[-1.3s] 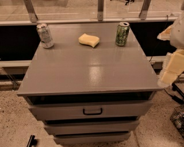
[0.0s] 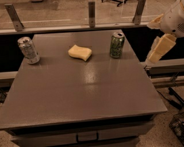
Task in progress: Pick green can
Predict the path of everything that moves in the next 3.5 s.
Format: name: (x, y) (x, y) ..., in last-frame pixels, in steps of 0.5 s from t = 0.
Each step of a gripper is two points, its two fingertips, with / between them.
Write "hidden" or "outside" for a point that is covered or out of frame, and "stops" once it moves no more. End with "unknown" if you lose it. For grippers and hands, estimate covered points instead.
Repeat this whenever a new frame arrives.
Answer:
robot gripper: (148, 63)/(148, 25) (142, 59)/(143, 23) (136, 56)/(138, 21) (132, 53)/(136, 21) (126, 52)/(133, 23) (122, 53)/(127, 27) (117, 54)/(122, 32) (114, 54)/(119, 34)

